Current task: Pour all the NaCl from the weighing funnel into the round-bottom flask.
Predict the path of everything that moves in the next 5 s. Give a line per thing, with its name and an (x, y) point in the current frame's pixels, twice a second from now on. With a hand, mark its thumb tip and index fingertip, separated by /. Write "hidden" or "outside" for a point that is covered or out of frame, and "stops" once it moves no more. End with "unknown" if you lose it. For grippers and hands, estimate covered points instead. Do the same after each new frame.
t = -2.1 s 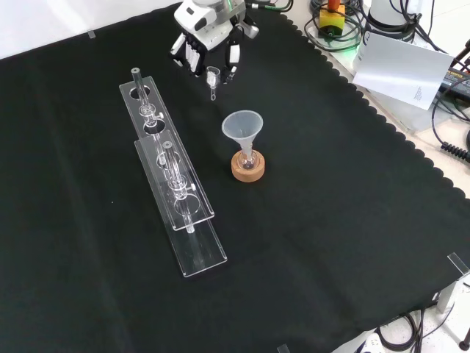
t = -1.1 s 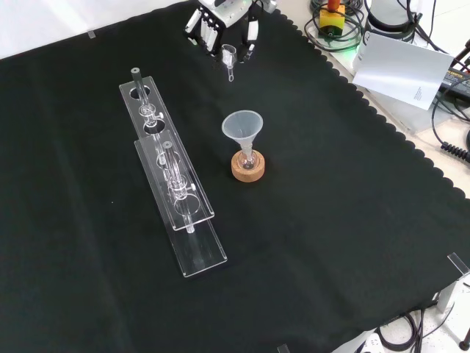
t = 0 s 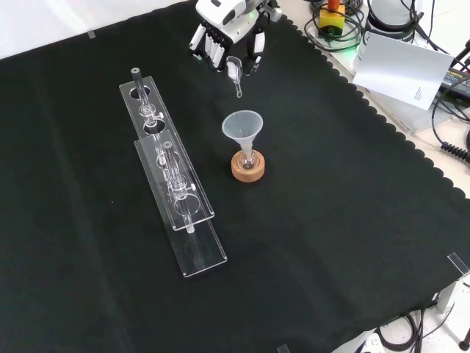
glass weighing funnel: (235, 73) (236, 78) (236, 82) (237, 86) (239, 86) (237, 79) (232, 70) (235, 76) (238, 83) (239, 84) (242, 87)
five-fingered robot hand: (248, 73)/(221, 71) (249, 77)/(222, 76) (249, 82)/(222, 82) (250, 85)/(223, 87) (252, 85)/(225, 86) (250, 78)/(222, 78) (246, 69)/(219, 68) (248, 74)/(221, 76) (251, 80)/(224, 83) (252, 80)/(225, 85) (255, 82)/(228, 88)

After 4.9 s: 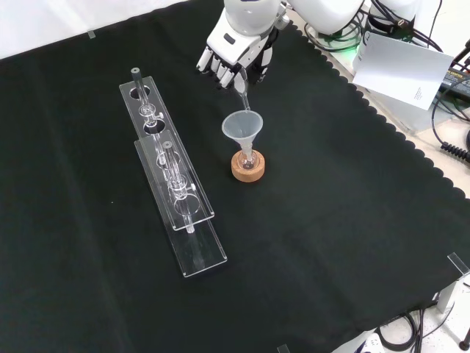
glass weighing funnel: (242, 86) (244, 90) (245, 90) (250, 95) (246, 92) (246, 91) (247, 93) stops
five-fingered robot hand: (255, 82)/(228, 88) (256, 85)/(230, 91) (257, 85)/(231, 91) (261, 88)/(236, 95) (258, 84)/(233, 91) (257, 83)/(233, 91) (258, 83)/(234, 93) (259, 85)/(235, 95) stops

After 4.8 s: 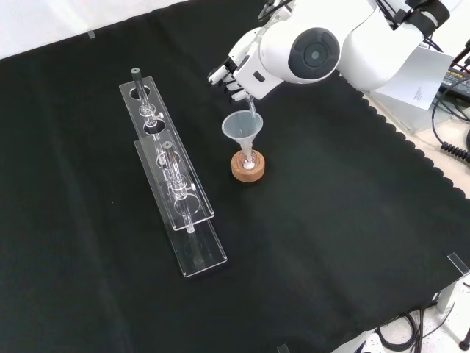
glass weighing funnel: (250, 96) (249, 96) (249, 96) (250, 93) (250, 91) (246, 89) (243, 88) (246, 91) stops
five-fingered robot hand: (260, 85)/(236, 99) (259, 85)/(236, 99) (259, 85)/(236, 100) (261, 82)/(237, 96) (260, 80)/(236, 94) (256, 78)/(233, 91) (253, 76)/(231, 88) (256, 79)/(234, 93) stops

